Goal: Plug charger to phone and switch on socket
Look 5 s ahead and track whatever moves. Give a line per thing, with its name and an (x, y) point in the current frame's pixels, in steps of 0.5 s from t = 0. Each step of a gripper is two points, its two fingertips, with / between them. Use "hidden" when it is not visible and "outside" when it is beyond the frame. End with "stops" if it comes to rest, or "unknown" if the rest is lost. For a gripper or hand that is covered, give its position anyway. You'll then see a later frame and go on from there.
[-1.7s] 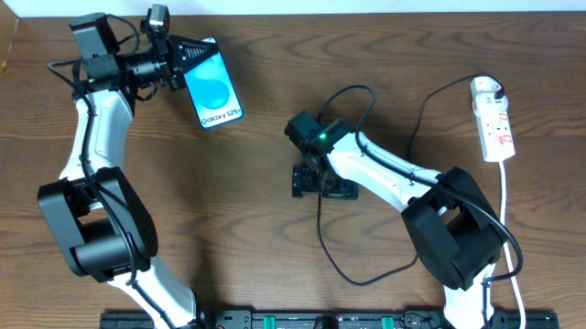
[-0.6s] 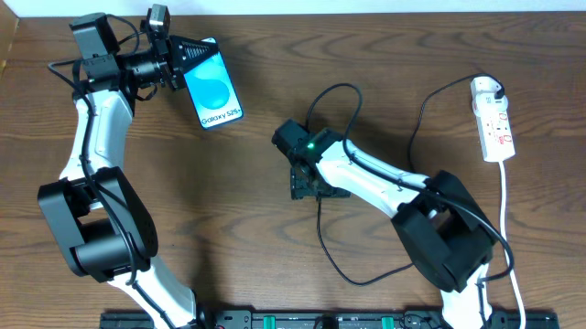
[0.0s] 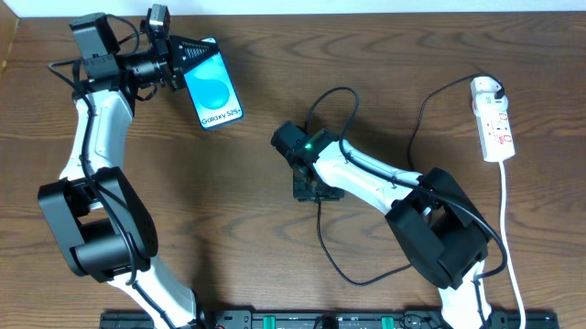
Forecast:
Galaxy phone with blue screen: (211, 84) (211, 84) (211, 84) (211, 80) (210, 69) (205, 48) (206, 40) (214, 46) (218, 50) stops
black charger cable: (396, 190) (396, 190) (396, 190) (391, 179) (381, 160) (372, 155) (363, 152) (359, 153) (357, 150) stops
robot's left gripper: (217, 49)/(216, 48) (217, 49)/(216, 48) (217, 49)/(216, 48) (217, 49)/(216, 48) (209, 30)/(209, 29) outside outside outside stops
robot's right gripper: (310, 194)/(327, 194) (318, 196)/(320, 196) (318, 195)/(318, 195) (324, 168)/(324, 168) (292, 116)/(292, 116) (282, 106)/(282, 106) (257, 120)/(257, 120) (250, 124)/(250, 124) (247, 118)/(247, 118) (245, 112)/(245, 112) (245, 111)/(245, 111)

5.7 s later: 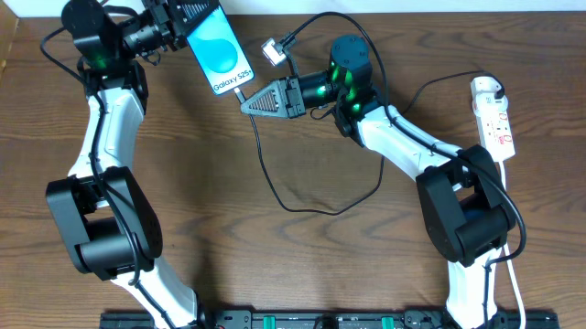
robot's left gripper: (215, 0)/outside outside outside outside outside outside (218, 0)/outside (218, 1)/outside (224, 3)/(224, 2) stops

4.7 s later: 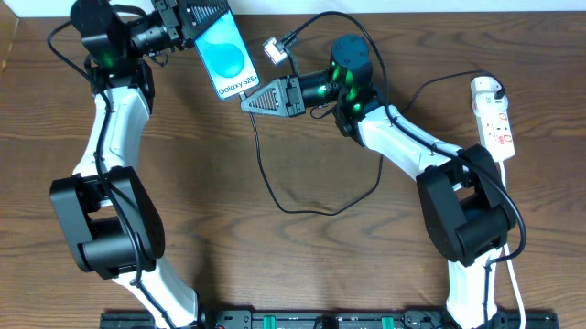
Galaxy phone with blue screen: (225, 52) (229, 55) (226, 56) (223, 56) (222, 57) (232, 70) (255, 98) (277, 123) (296, 148) (308, 155) (308, 157)
black charger cable: (354, 147) (354, 150) (353, 150) (352, 150) (352, 150) (356, 156) (367, 167) (379, 178) (390, 190) (395, 193) (396, 193)
robot's left gripper: (226, 5)/(226, 5) (235, 14)/(235, 13) (232, 16)/(232, 16) (226, 15)/(226, 15) (226, 15)/(226, 15) (237, 30)/(237, 30) (268, 64)/(268, 63) (282, 103)/(283, 102) (303, 122)/(304, 122) (313, 128)/(314, 127) (311, 134)/(313, 133)
robot's right gripper: (245, 105)/(245, 105) (246, 97)/(247, 95) (260, 91)/(260, 88) (303, 72)/(311, 86) (316, 110)/(339, 126) (364, 89)/(401, 101) (397, 63)/(442, 77) stops

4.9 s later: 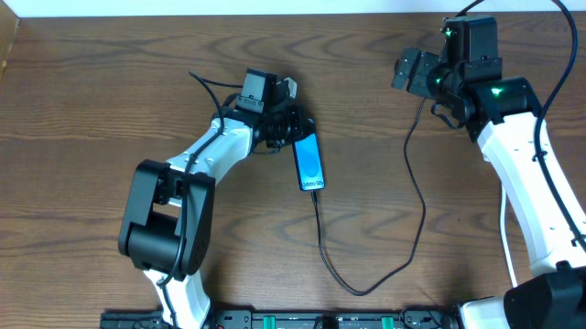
robot's left gripper: (312, 130)/(313, 129) (310, 140)/(312, 140) (308, 142)/(315, 138) (304, 143)/(317, 137) (297, 143)/(313, 136) (292, 142)/(310, 135) (288, 144)/(307, 136) (282, 143)/(304, 134) (213, 134)/(245, 125) (170, 114)/(218, 102) (169, 114)/(217, 102)

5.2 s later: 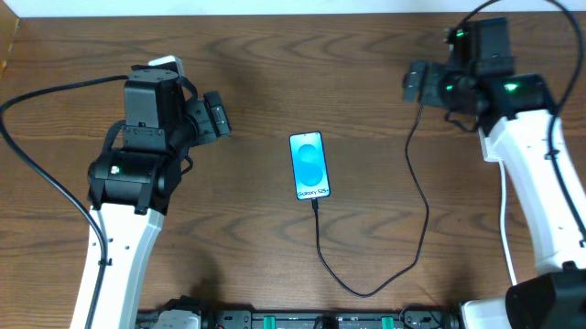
robot's right gripper: (408, 80)/(455, 89) (510, 58)/(557, 78) (510, 91)/(546, 106) (484, 110)/(514, 126) (478, 105)/(508, 117) (476, 102)/(504, 114) (473, 100)/(502, 112) (469, 101)/(500, 110) (468, 101)/(501, 111) (470, 102)/(502, 111) (476, 98)/(510, 107)

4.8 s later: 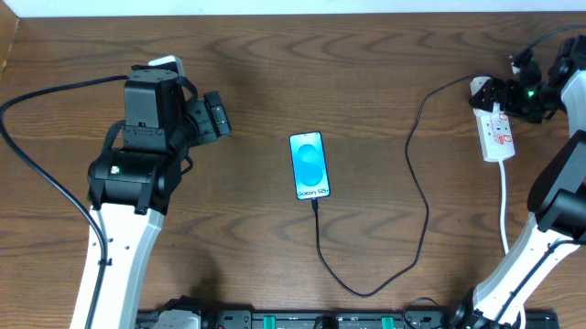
robot's right gripper: (473, 100)/(506, 110) (476, 99)/(510, 108) (470, 103)/(504, 112) (467, 103)/(501, 112) (466, 104)/(500, 112) (474, 114)/(510, 124) (473, 113)/(508, 121) (479, 101)/(516, 108) (473, 102)/(508, 110) (469, 106)/(503, 113) (467, 103)/(500, 112)

